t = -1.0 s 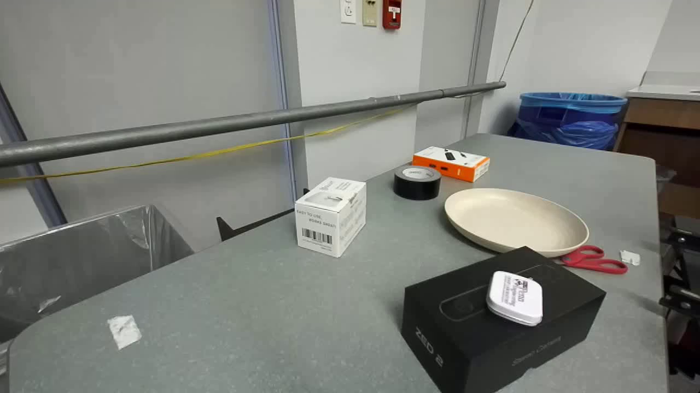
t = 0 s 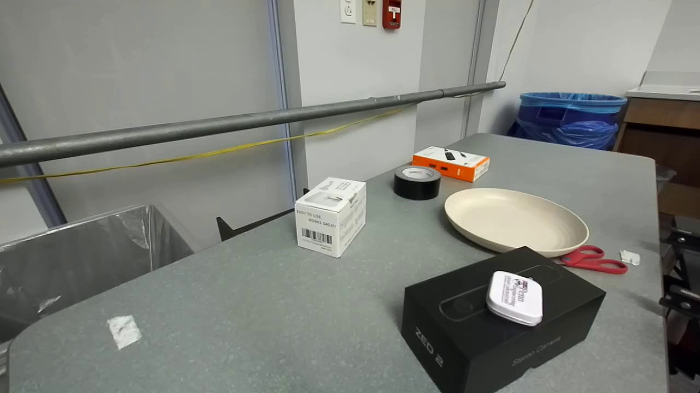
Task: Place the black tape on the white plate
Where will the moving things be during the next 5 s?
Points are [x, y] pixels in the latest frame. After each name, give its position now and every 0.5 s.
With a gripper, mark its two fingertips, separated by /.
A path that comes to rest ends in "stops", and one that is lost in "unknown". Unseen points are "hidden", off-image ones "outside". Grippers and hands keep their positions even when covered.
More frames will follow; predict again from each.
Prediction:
gripper: outside [551, 46]/[536, 42] [535, 60]/[518, 57] [534, 59]/[518, 57] [504, 75]/[485, 75] [463, 126]/[444, 132] [454, 131]/[435, 138] [442, 149]/[422, 156] [425, 168]/[402, 176] [414, 182]/[399, 188] [404, 180]/[397, 182]

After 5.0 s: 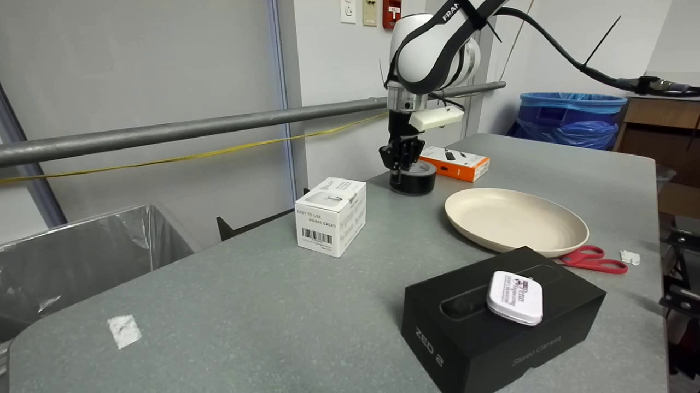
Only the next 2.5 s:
black tape roll: [413, 178] [435, 159] [492, 165] [538, 206] [523, 212] [503, 215]
gripper: [404, 180]/[397, 182] [427, 162]/[421, 165] [488, 170]/[486, 175] [540, 215]/[542, 221] [528, 215]/[529, 222] [500, 210]/[499, 217]

